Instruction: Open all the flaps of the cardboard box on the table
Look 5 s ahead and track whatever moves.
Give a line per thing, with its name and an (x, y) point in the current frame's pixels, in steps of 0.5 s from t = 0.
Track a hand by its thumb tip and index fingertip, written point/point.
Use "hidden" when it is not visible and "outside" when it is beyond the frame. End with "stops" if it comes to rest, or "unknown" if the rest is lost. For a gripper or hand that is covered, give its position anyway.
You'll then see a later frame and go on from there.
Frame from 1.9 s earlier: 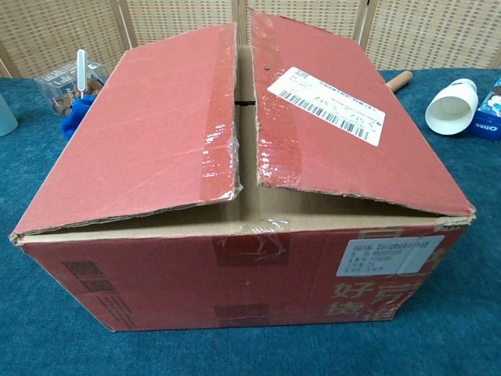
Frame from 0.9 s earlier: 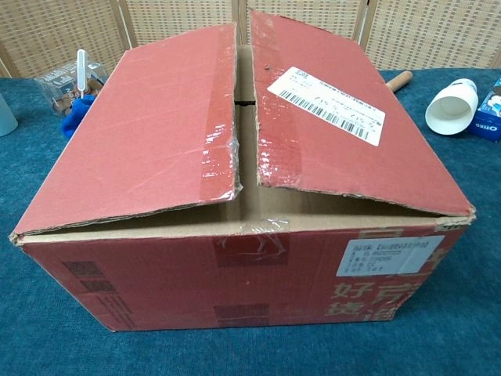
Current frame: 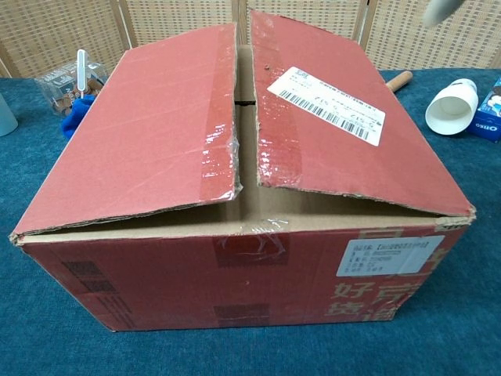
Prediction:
right robot hand: (499, 74)/(428, 23) (453, 108)/(337, 68) (363, 120)/(244, 84) (269, 146)/(164, 117) (267, 139)/(228, 117) (276, 106)/(320, 63) (271, 125)/(238, 107) (280, 135)/(264, 109) (288, 152)/(268, 108) (281, 165)/(262, 121) (265, 154)/(250, 113)

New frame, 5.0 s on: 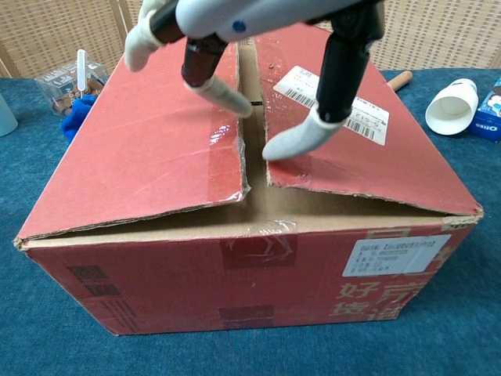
right robot hand: (265, 154)/(250, 113) (254, 178)/(238, 136) (275, 174)/(275, 128) (284, 143)/(297, 93) (295, 155)/(153, 89) (302, 193)/(211, 124) (308, 197)/(237, 128) (320, 205)/(254, 139) (333, 184)/(242, 132) (338, 102)/(175, 145) (344, 86)/(272, 122)

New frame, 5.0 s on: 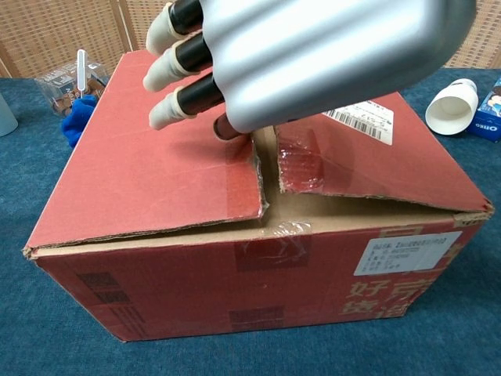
red cardboard box: (258, 183) (258, 183) (260, 182) (267, 179) (278, 176) (290, 174) (302, 174) stops
right robot hand: (344, 86)/(272, 122) (358, 59)/(309, 86) (387, 22)/(347, 41) (415, 0)/(371, 0) outside outside outside outside outside outside outside

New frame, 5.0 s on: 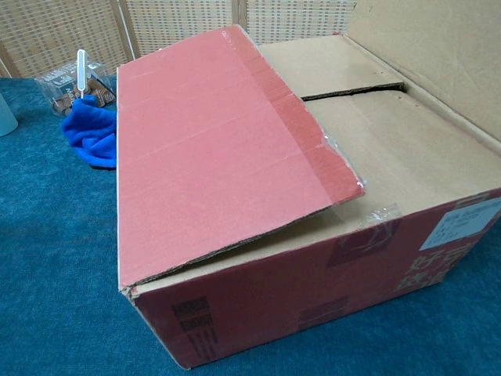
red cardboard box: (305, 174) (305, 174) (297, 181) stops
left robot hand: outside outside outside outside outside outside outside outside outside (102, 5)/(145, 0) (193, 8)/(235, 0)

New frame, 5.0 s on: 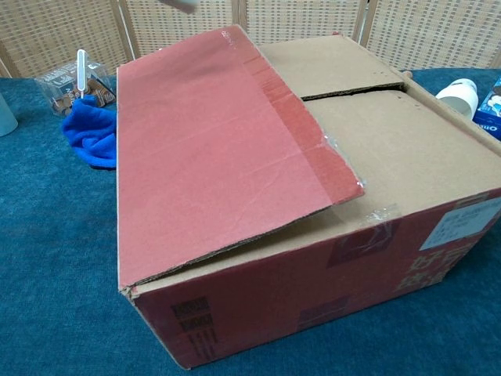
red cardboard box: (294, 183) (294, 183) (294, 183) (294, 183) (294, 183) (294, 183) (294, 183) (294, 183) (290, 182) (283, 177) (276, 177)
left robot hand: (193, 8)/(235, 0) (314, 53)/(352, 17) (337, 92)/(361, 64) (341, 113)/(358, 87) (320, 106)/(333, 78) (327, 100)/(340, 71) (328, 112)/(345, 83) (323, 104)/(312, 85) (309, 68)/(288, 53) (265, 13)/(227, 4) outside

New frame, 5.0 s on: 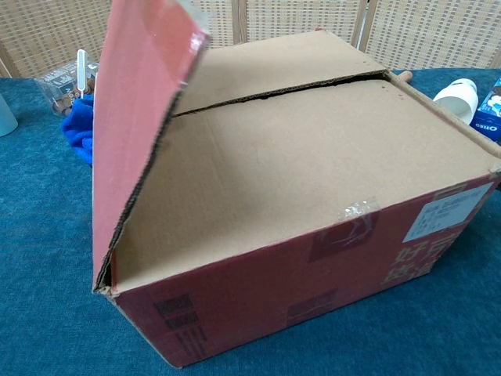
red cardboard box: (276, 177) (271, 178) (267, 178) (265, 180) (265, 184) stops
left robot hand: outside outside outside outside (0, 125)/(6, 88) (49, 129)/(97, 97) (147, 138)/(213, 90) (213, 137)/(301, 64) (234, 128)/(332, 51) (238, 128)/(336, 57) (232, 120)/(332, 54)

